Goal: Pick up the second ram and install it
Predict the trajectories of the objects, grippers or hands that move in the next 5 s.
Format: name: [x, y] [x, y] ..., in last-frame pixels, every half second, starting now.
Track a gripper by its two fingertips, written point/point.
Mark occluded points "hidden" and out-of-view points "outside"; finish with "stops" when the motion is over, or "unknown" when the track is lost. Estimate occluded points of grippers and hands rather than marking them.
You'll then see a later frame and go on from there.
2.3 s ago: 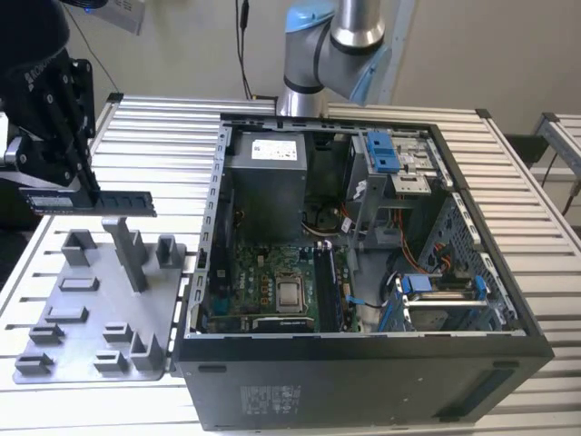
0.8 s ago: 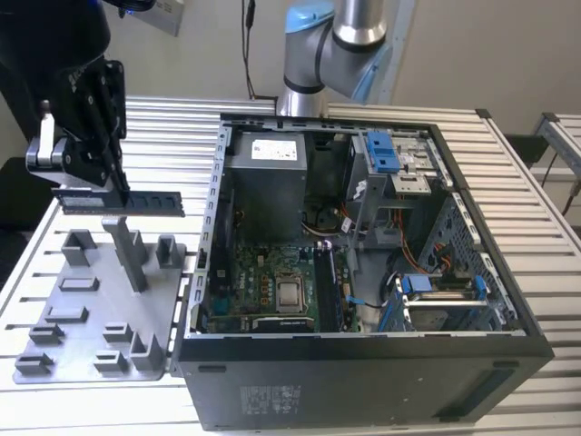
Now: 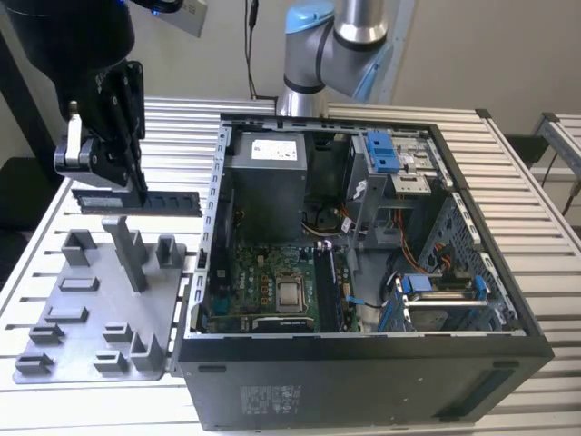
RAM stick: [138, 203] [150, 203] [163, 203] [177, 203] [192, 203] [206, 203] [219, 203] [231, 203] [243, 203] [257, 203] [272, 203]
black Robotiq gripper: [133, 205]/[135, 202] [146, 205]/[148, 202] [159, 205]/[161, 202] [174, 205]/[176, 202] [189, 205]/[190, 202] [204, 205]/[205, 202] [217, 205]/[218, 202] [229, 205]/[230, 202] [242, 205]/[243, 202] [257, 205]/[257, 202] [272, 205]/[273, 202]

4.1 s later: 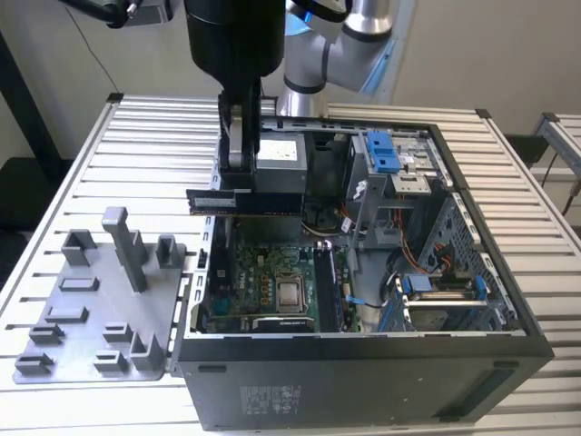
RAM stick: [245, 203] [260, 203] [275, 203] [289, 203] [308, 203] [325, 203] [342, 203] [357, 203] [364, 203] [368, 203] [366, 197]
black Robotiq gripper: [244, 205]/[245, 202] [260, 205]/[260, 202] [275, 205]/[276, 202] [291, 205]/[291, 202] [310, 205]/[310, 202] [328, 205]/[328, 202] [346, 205]/[345, 202] [361, 205]/[360, 202] [369, 205]/[368, 202] [372, 205]/[371, 202] [371, 199]/[370, 196]

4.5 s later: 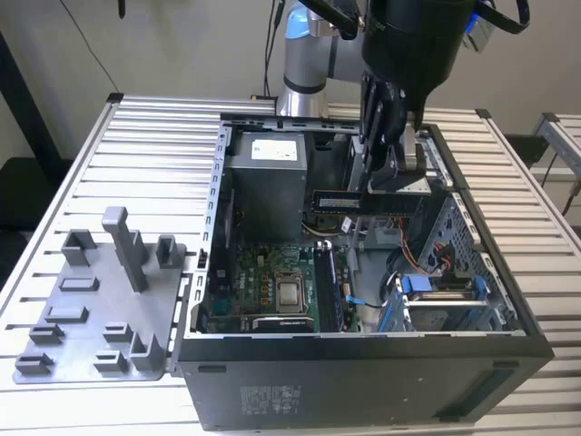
RAM stick: [368, 203] [366, 197] [365, 191] [363, 185] [362, 179] [360, 171] [357, 161] [355, 152] [353, 144] [352, 139] [351, 138]
black Robotiq gripper: [372, 205]/[371, 202] [371, 199]/[370, 196] [369, 193]/[368, 190] [367, 187]/[366, 184] [366, 181]/[365, 178] [363, 173]/[362, 170] [360, 164]/[359, 160] [357, 154]/[356, 150] [355, 145]/[354, 142] [353, 141]/[352, 137] [353, 140]/[352, 136]

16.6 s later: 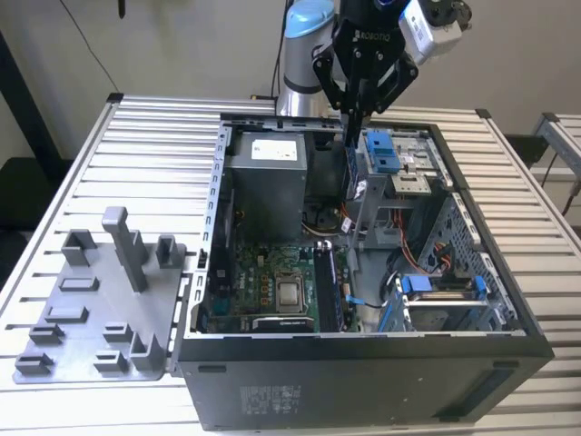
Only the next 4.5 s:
RAM stick: [350, 147] [350, 149] [351, 152] [352, 157] [353, 163] [354, 170] [354, 176] [354, 177] stops
black Robotiq gripper: [349, 144]/[354, 144] [349, 145]/[354, 145] [349, 148]/[355, 148] [350, 154]/[355, 154] [350, 160]/[356, 160] [351, 166]/[356, 166] [351, 171]/[357, 171] [351, 173]/[357, 173] stops

